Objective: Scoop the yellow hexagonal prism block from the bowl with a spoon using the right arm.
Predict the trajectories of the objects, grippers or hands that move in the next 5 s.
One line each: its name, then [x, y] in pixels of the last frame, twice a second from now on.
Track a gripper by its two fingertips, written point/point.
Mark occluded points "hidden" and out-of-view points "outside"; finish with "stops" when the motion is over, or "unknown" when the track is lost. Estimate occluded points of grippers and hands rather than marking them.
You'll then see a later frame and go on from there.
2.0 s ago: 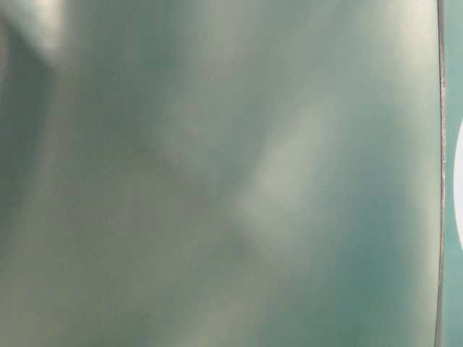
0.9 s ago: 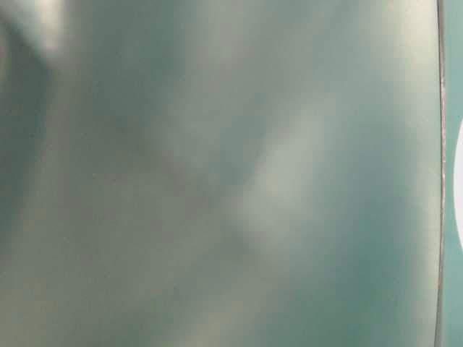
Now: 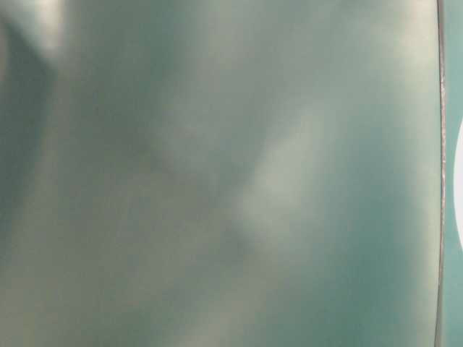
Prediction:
red spoon: hidden hidden hidden hidden hidden hidden hidden hidden hidden [453, 48] [445, 68]
robot's right gripper: outside outside outside outside outside outside outside outside outside outside/[392, 7] [353, 25]/[357, 39]

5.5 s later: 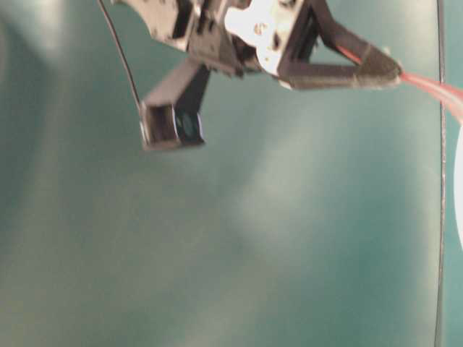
red spoon: [436, 90] [449, 101] [457, 93] [460, 97] [461, 115] [460, 154] [454, 185] [440, 203] [425, 184] [300, 184] [287, 168]
yellow hexagonal block: hidden hidden hidden hidden hidden hidden hidden hidden [455, 253] [295, 216] [283, 193]
robot's right gripper: [386, 75]/[386, 85] [411, 90]/[409, 95] [434, 88]/[430, 93] [456, 87]/[449, 92] [457, 116]/[450, 118] [450, 158]/[442, 156] [426, 193]/[418, 189] [393, 201]/[389, 198] [384, 179]/[380, 177] [260, 135]/[264, 133] [255, 118]/[260, 117]

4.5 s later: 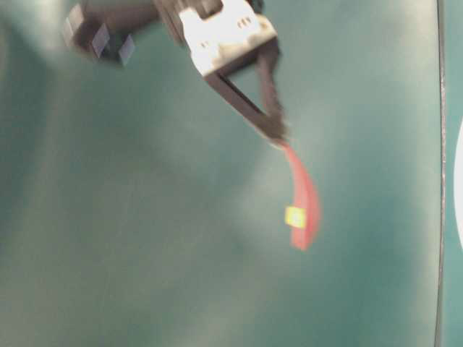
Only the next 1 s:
red spoon: [300, 184] [288, 169] [296, 165]
yellow hexagonal block: [296, 217] [284, 194] [292, 188]
robot's right gripper: [266, 139]/[270, 137] [254, 118]/[259, 117] [265, 114]/[269, 114]

